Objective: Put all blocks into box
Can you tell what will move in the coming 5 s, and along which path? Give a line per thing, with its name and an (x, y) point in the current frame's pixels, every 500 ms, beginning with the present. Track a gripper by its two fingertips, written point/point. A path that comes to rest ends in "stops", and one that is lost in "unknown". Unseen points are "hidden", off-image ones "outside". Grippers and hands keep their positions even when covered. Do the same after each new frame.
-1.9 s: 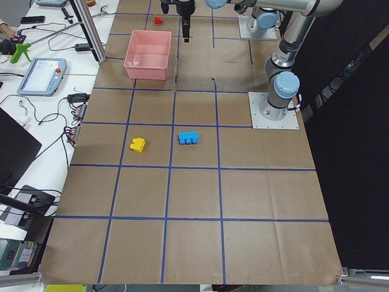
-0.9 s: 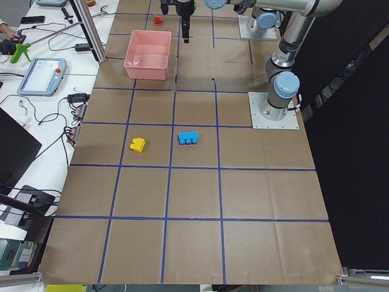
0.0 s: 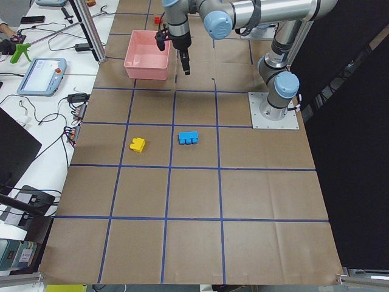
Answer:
blue block: (188, 138) (188, 138) (188, 138) (188, 138) (187, 138) (185, 136) (180, 129) (164, 103) (147, 76) (142, 64) (149, 66)
left gripper: (188, 74)/(187, 69) (186, 100)/(185, 94) (184, 125)/(183, 119) (183, 144)/(183, 137) (183, 145)/(183, 138) (181, 143)/(181, 136) (176, 136)/(177, 129) (160, 110)/(161, 103) (145, 84)/(146, 77) (141, 69)/(141, 63) (147, 65)/(146, 60)

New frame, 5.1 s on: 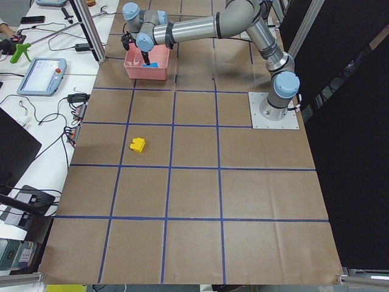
yellow block: (137, 145) (137, 145) (137, 145) (137, 145) (137, 145) (137, 145) (137, 144) (136, 140) (135, 136) (132, 114) (128, 78)
green block: hidden hidden hidden hidden (153, 42) (154, 50) (154, 57) (154, 57) (154, 57) (154, 57) hidden
left gripper: (148, 64)/(147, 60) (142, 77)/(141, 72) (136, 89)/(135, 83) (132, 115)/(135, 113) (129, 136)/(136, 137) (128, 144)/(139, 141) (127, 149)/(141, 143) (127, 145)/(139, 142) (127, 141)/(137, 141) (127, 120)/(133, 118) (130, 84)/(130, 78)
right gripper: outside outside outside outside (150, 42)/(151, 39) (151, 39)/(151, 35) (151, 37)/(151, 33) outside outside outside (154, 11)/(154, 8)

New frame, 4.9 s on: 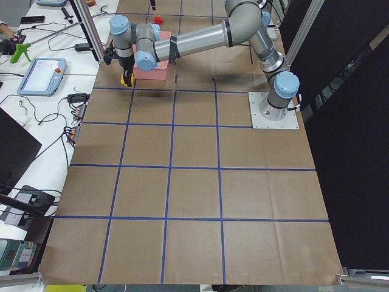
yellow block: (127, 80) (137, 64) (144, 54) (144, 57) stops
red block: (158, 20) hidden hidden hidden hidden hidden (150, 10) (150, 20) (150, 38) (151, 49) (151, 51)
left gripper: (128, 86)/(128, 80) (140, 70)/(139, 65) (149, 58)/(149, 53) (155, 54)/(155, 49) (161, 50)/(161, 45) (167, 46)/(167, 42) (173, 43)/(174, 39) (176, 41)/(176, 37) stops
right gripper: (154, 10)/(154, 7) (156, 17)/(156, 13) (157, 22)/(157, 18) (157, 22)/(157, 19) (156, 22)/(156, 18) (154, 18)/(154, 14) (151, 14)/(151, 11) (150, 21)/(150, 17) (150, 35)/(150, 31) (150, 43)/(150, 38) outside

